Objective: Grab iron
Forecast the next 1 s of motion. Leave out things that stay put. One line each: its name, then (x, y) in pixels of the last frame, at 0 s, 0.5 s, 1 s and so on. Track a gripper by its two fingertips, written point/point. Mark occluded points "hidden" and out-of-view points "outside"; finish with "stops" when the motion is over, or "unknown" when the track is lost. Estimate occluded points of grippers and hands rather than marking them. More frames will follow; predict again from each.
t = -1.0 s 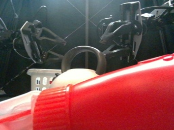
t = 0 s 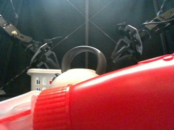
robot's left gripper: (52, 71)/(57, 66) (52, 80)/(57, 77) (53, 81)/(57, 78)
robot's right gripper: (114, 52)/(117, 59) (119, 51)/(123, 57) (120, 51)/(124, 58)

